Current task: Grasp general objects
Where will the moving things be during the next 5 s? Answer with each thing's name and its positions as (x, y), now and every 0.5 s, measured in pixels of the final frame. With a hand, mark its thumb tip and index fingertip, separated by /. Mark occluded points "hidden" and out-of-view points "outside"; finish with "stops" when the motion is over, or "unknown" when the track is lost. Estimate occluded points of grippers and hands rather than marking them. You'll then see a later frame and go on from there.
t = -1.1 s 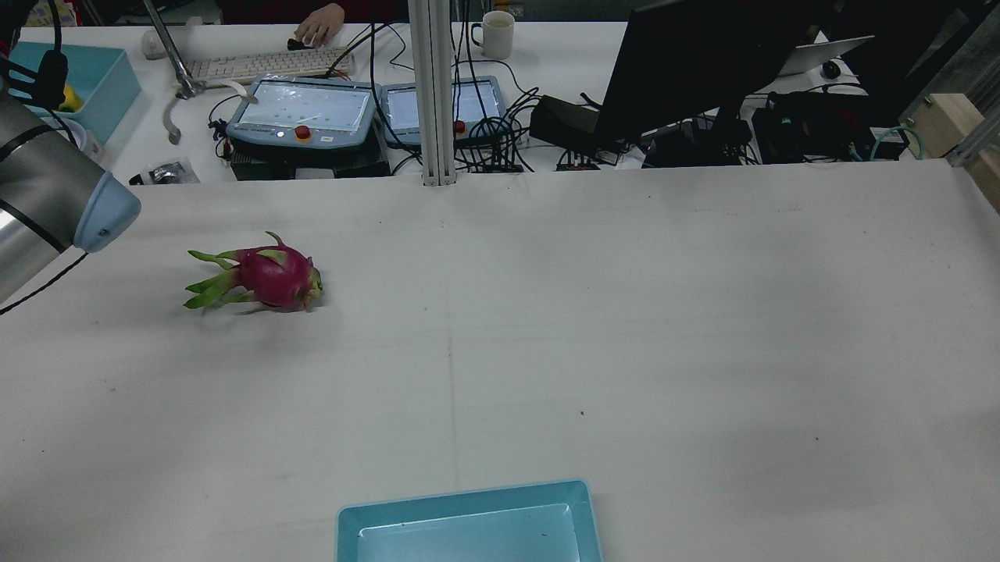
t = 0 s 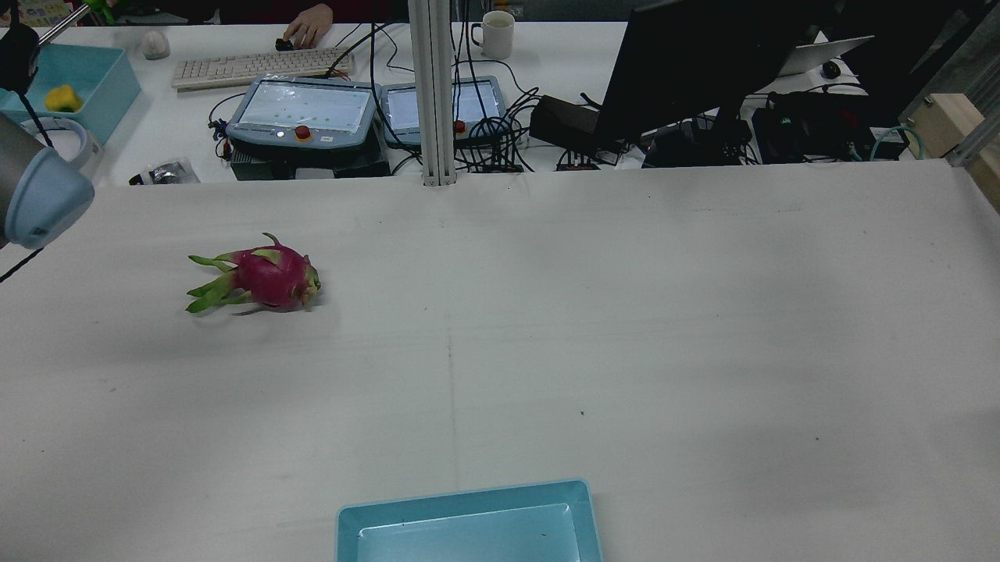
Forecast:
white five-fingered robot hand: outside (91, 150)/(73, 28) (216, 272)/(239, 131) (299, 315)/(310, 176) (302, 311)/(307, 181) (305, 307)/(304, 186) (306, 305)/(301, 193) (304, 309)/(298, 204) (299, 311)/(292, 215) (299, 301)/(285, 226) (303, 289)/(282, 229)
human hand on the left: outside outside (234, 10)/(222, 25) (231, 11)/(219, 27) (221, 13)/(212, 28) (210, 15)/(205, 29) (211, 16)/(206, 30) (213, 16)/(209, 30) stops

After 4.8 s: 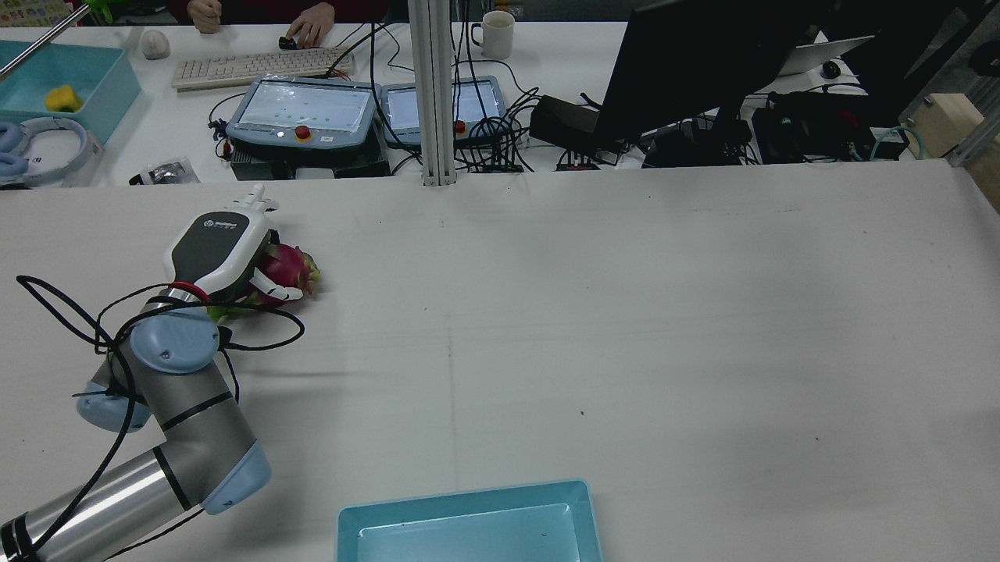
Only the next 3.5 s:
pink dragon fruit: (272, 275) (280, 262) (295, 215) (324, 173) (357, 189) (428, 260) (509, 348) (562, 430)
white five-fingered robot hand: (300, 293)/(280, 233) (309, 278)/(286, 220) (337, 215)/(298, 164) (357, 167)/(314, 111) (385, 178)/(363, 122) (435, 270)/(444, 191) (490, 386)/(535, 277) (540, 482)/(594, 365)

